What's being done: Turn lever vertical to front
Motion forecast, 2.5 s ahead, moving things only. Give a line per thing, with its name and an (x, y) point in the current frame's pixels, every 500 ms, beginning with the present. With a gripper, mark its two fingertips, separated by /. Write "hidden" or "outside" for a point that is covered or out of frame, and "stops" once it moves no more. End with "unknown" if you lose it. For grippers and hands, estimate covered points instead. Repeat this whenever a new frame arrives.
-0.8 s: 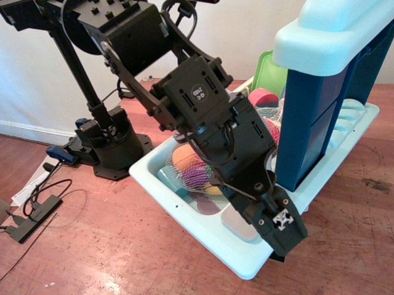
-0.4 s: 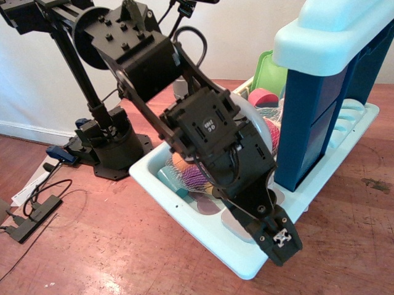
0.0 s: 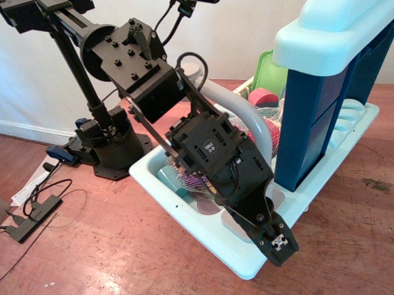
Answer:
black robot gripper: (288, 258)/(281, 256) (282, 246)/(275, 244) (276, 234)/(270, 233) (267, 221)/(262, 221) (238, 183)/(235, 185) (209, 169)/(206, 172)

